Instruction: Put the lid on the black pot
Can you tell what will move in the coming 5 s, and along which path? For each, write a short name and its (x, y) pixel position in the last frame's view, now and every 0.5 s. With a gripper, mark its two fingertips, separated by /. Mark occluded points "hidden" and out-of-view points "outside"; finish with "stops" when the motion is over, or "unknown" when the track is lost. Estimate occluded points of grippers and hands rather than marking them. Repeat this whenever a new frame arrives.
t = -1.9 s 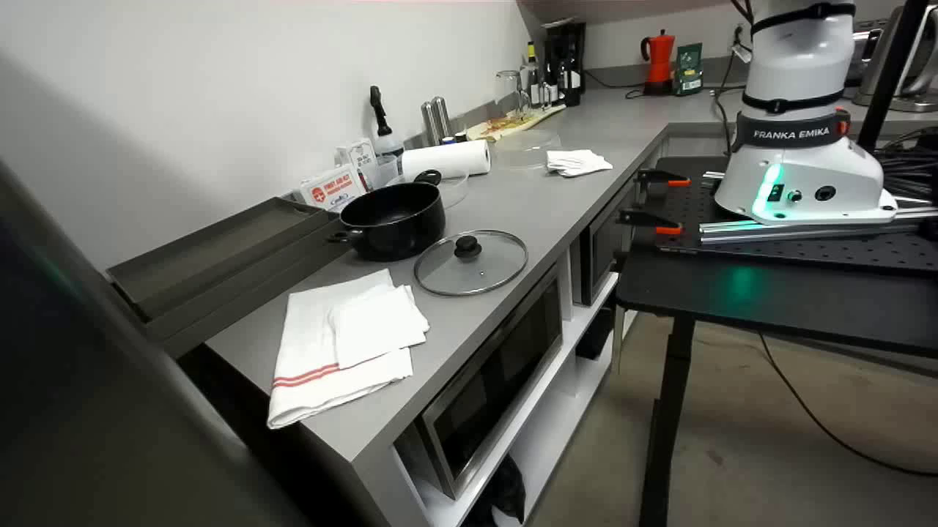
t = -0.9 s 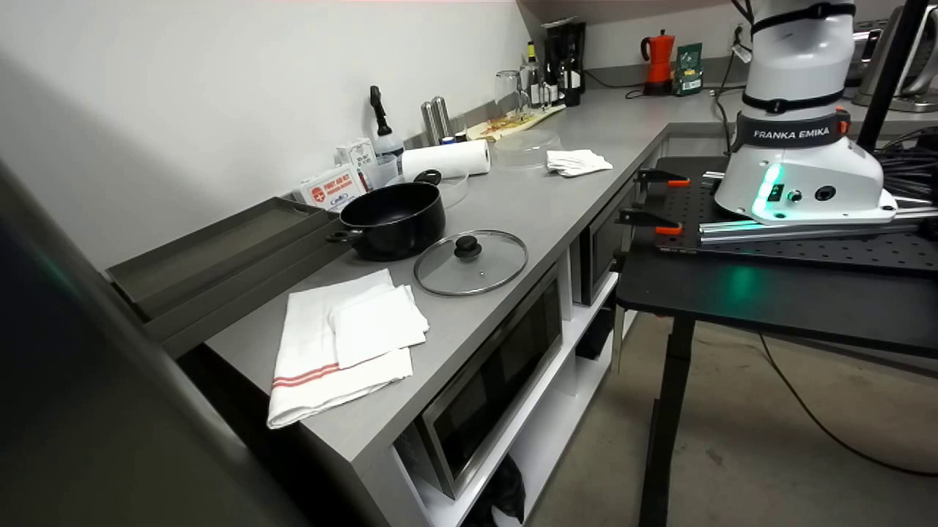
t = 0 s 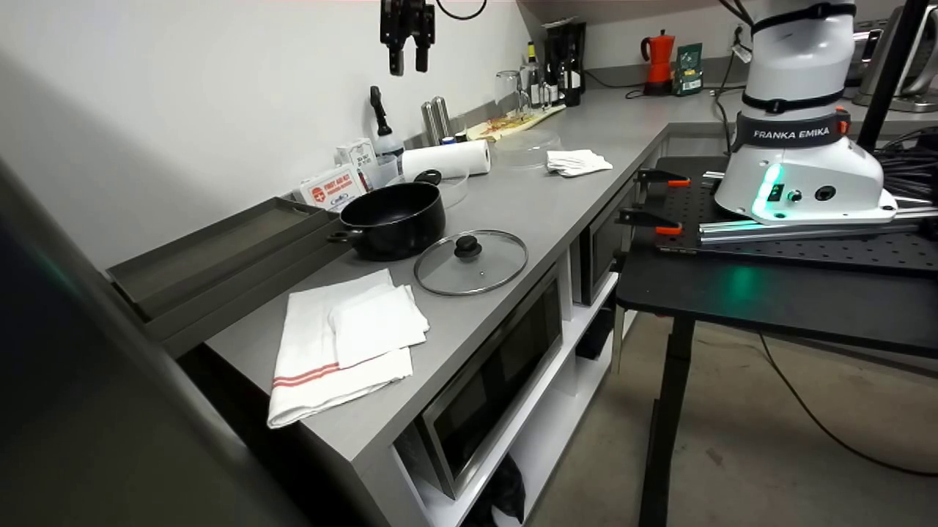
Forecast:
gripper: (419, 72)/(396, 77) (427, 115)/(401, 131) (444, 141)/(418, 161) (462, 164)/(437, 185) (470, 185)/(446, 206) (480, 207)/(458, 228) (482, 226)/(463, 247) (476, 232)/(456, 253) stops

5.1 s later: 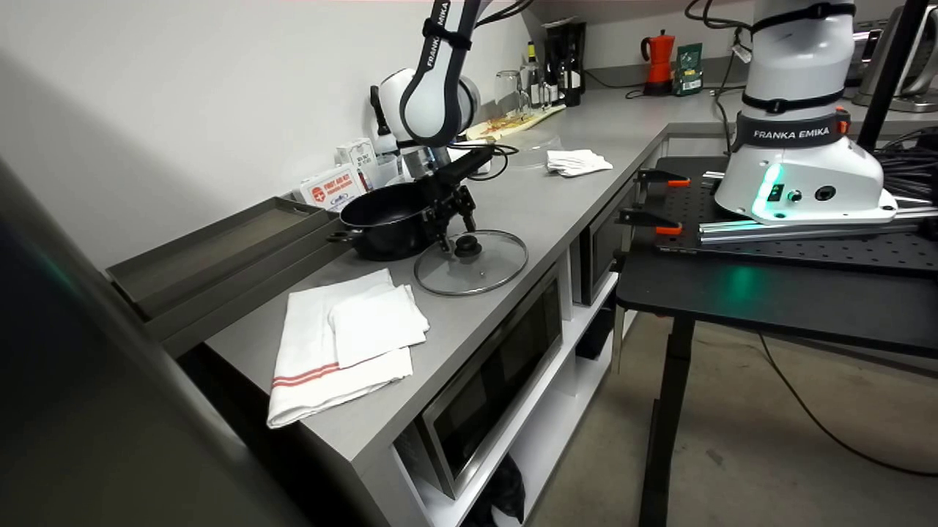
glass lid with black knob: (471, 262) (473, 262) (479, 261) (481, 260) (482, 260) (484, 259) (484, 259) (484, 259) (472, 252) (463, 239) (457, 228)
gripper: (471, 232)/(450, 252) (479, 233)/(458, 253) (488, 232)/(468, 253) (494, 235)/(476, 256) (492, 234)/(475, 254) (489, 239)/(477, 252) (487, 239)/(477, 250) (487, 239)/(477, 250) (478, 232)/(467, 242) (466, 217)/(455, 228) (462, 205)/(449, 216)

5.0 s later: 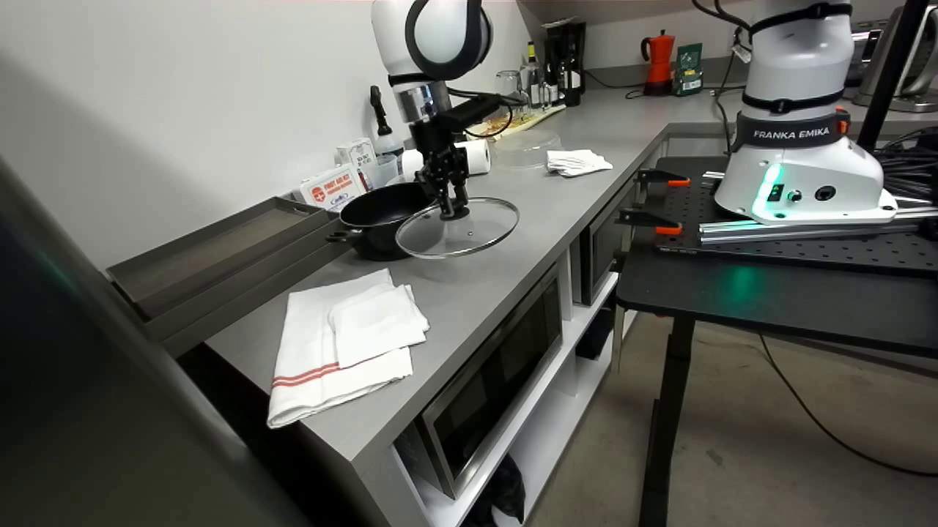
glass lid with black knob: (457, 228) (445, 216) (428, 206) (402, 196) (384, 187) (381, 182) (383, 187) (383, 190) (380, 189) (385, 196) (383, 200)
gripper: (462, 205)/(449, 216) (453, 192)/(440, 202) (439, 184)/(425, 194) (412, 176)/(396, 186) (390, 166)/(373, 175) (386, 162)/(369, 172) (391, 169)/(374, 178) (386, 174)/(368, 181) (386, 170)/(367, 177) (392, 177)/(374, 183) (391, 184)/(373, 190)

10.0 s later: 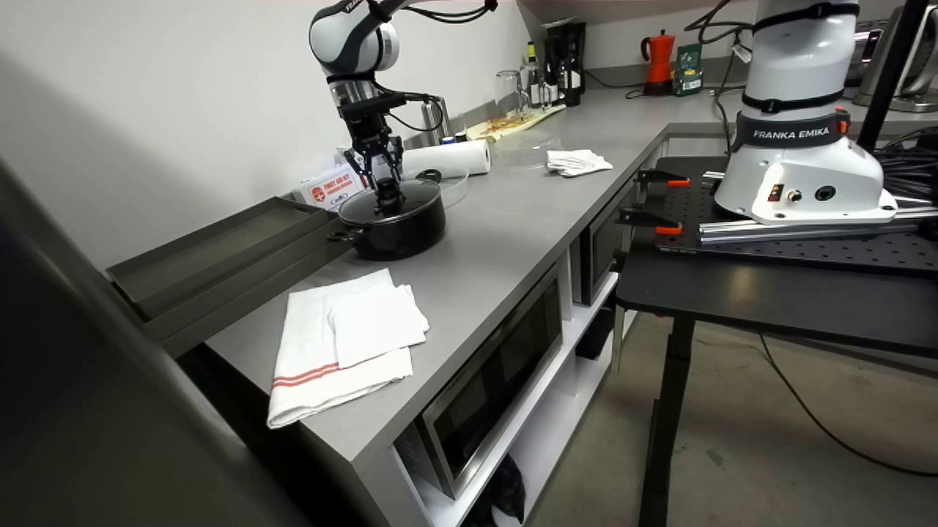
gripper: (398, 184)/(380, 191) (402, 180)/(375, 190) (403, 174)/(369, 186) (397, 165)/(363, 175) (401, 137)/(368, 146) (424, 113)/(392, 121) (458, 104)/(427, 113) (482, 101)/(453, 111) stops

